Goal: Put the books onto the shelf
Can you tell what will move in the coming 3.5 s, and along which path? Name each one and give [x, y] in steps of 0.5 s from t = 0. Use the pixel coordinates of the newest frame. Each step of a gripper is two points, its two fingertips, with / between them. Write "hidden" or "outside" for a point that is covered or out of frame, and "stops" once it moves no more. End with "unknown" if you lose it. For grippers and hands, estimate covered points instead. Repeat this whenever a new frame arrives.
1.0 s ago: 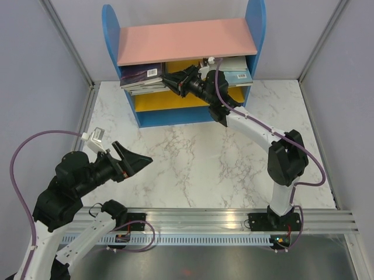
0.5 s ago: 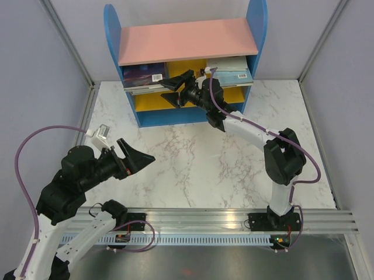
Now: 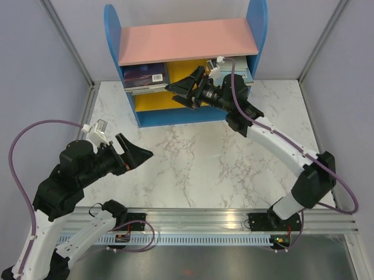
robot's left gripper: [138, 159]/[152, 153] [113, 144]/[134, 137] [123, 145]/[143, 146] [120, 142]/[138, 140] [124, 134]/[142, 134] stops
robot's right gripper: [167, 87]/[173, 97] [203, 138]/[214, 133] [216, 155]/[230, 151] [215, 155]/[233, 152] [210, 153]/[228, 148] [220, 157]/[239, 152] [246, 136]/[267, 135] [255, 136]/[274, 137]

